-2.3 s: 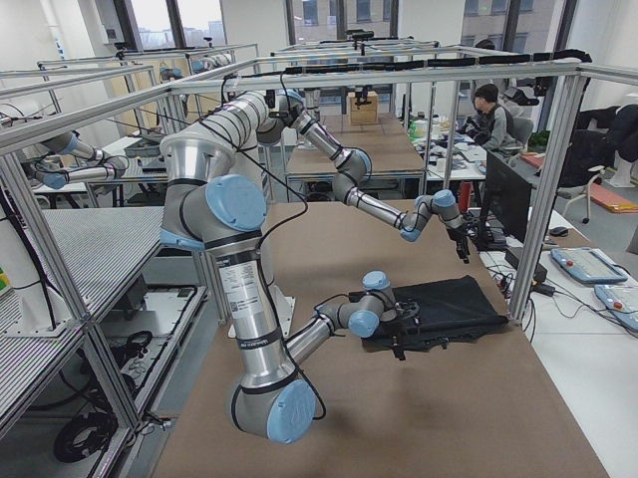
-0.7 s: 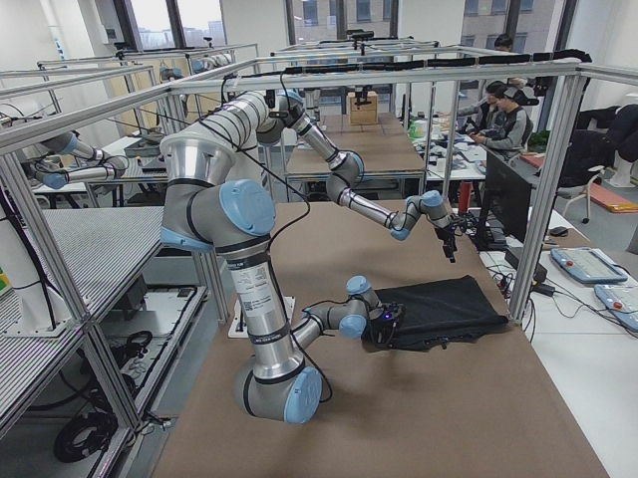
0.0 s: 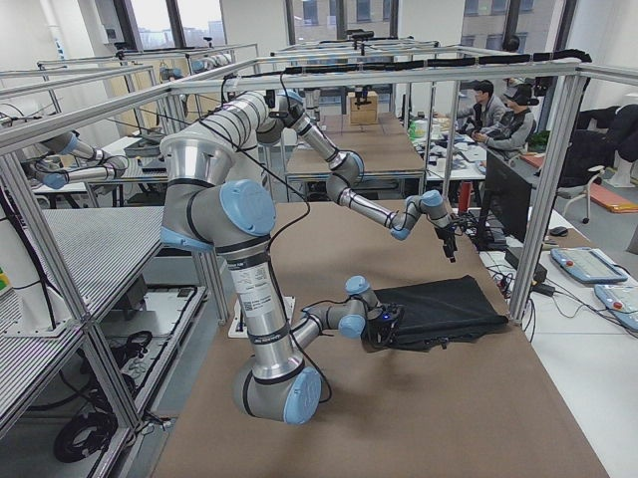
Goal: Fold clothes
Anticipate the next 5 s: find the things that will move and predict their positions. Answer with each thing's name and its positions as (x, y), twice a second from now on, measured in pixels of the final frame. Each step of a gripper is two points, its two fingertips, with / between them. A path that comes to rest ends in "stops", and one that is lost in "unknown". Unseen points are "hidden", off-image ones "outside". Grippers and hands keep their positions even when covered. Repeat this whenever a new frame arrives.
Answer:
black garment: (434, 314) (434, 314) (434, 314) (434, 314) (433, 314) (426, 315) (419, 317) (414, 318) stops
left gripper: (388, 348)/(385, 346) (388, 348)/(385, 346) (388, 348)/(385, 346) (388, 348)/(385, 346) (386, 347)/(383, 345) (378, 341)/(375, 339) (369, 334)/(366, 332) (361, 329)/(358, 327) (354, 327)/(352, 325) stops

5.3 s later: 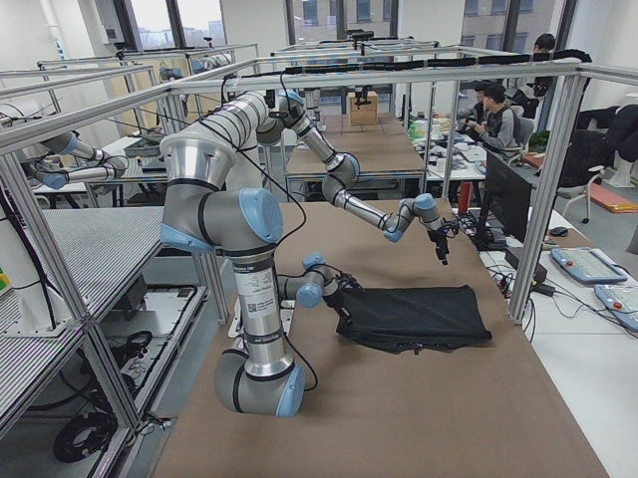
left gripper: (352, 325)/(350, 323) (343, 332)/(340, 330) (335, 338)/(332, 335) (349, 329)/(346, 324) (379, 335)/(377, 329) (409, 340)/(407, 334) (430, 349)/(427, 343) (430, 355)/(427, 350) (409, 346)/(406, 340) (389, 336)/(384, 330) (370, 328)/(365, 323)
right gripper: (444, 266)/(447, 264) (442, 267)/(445, 265) (440, 268)/(443, 266) (440, 268)/(443, 266) (440, 268)/(443, 266) (440, 268)/(443, 266) (440, 268)/(443, 266) (433, 269)/(436, 267) (412, 272)/(415, 270) (390, 276)/(393, 273) (367, 280)/(370, 276)

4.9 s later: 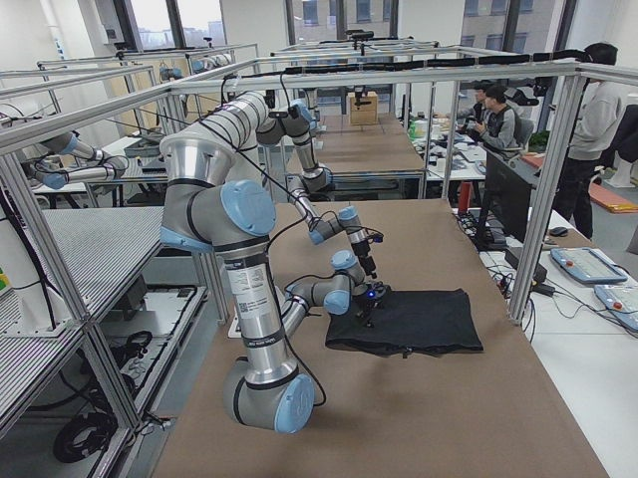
left gripper: (372, 328)/(367, 323) (364, 329)/(359, 324) (362, 330)/(357, 325) (362, 331)/(357, 326) (358, 337)/(353, 332) (354, 344)/(349, 339) (351, 349)/(347, 344) (350, 349)/(345, 345) (348, 349)/(344, 346) (347, 345)/(344, 343) (348, 340)/(345, 338)
right gripper: (373, 279)/(376, 276) (344, 283)/(347, 279) (337, 285)/(340, 281) stops

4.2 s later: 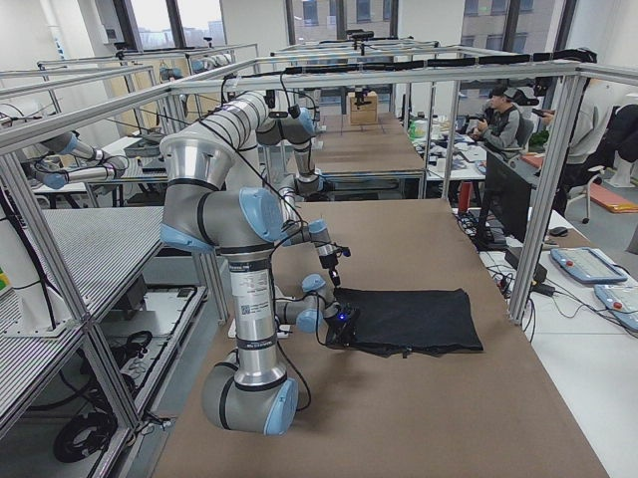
black garment: (403, 322) (403, 321) (403, 321) (402, 321) (402, 321) (411, 321) (417, 322) (421, 323) (424, 325) stops
left gripper: (347, 349)/(344, 347) (347, 343)/(345, 341) (349, 335)/(346, 333) (350, 319)/(347, 317) (357, 308)/(354, 306) (386, 316)/(383, 314) (411, 325)/(409, 322) (425, 332)/(423, 329) (431, 334)/(430, 331) (432, 334)/(431, 330) (427, 333)/(426, 328)
right gripper: (337, 289)/(340, 288) (337, 288)/(340, 287) (339, 283)/(342, 282) (344, 270)/(347, 269) (355, 260)/(358, 259) (389, 264)/(392, 262) (415, 268)/(418, 266) (422, 274)/(425, 272) (430, 282)/(433, 280) (435, 287)/(438, 285) (436, 288)/(440, 285)

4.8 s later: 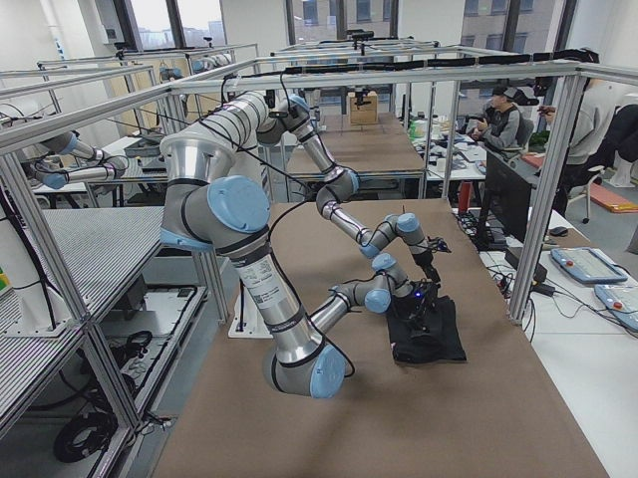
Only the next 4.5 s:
left gripper: (428, 333)/(427, 327) (426, 335)/(425, 329) (424, 336)/(423, 332) (423, 338)/(421, 334) (443, 341)/(441, 338) (466, 344)/(464, 341) (468, 353)/(466, 348) (485, 397)/(486, 390) outside outside
right gripper: (436, 288)/(440, 285) (436, 288)/(440, 285) (436, 288)/(440, 285) (436, 289)/(440, 286) (435, 288)/(439, 285) (435, 288)/(439, 285) (427, 278)/(430, 275) (415, 253)/(419, 251) (402, 221)/(405, 219) (392, 195)/(395, 193)

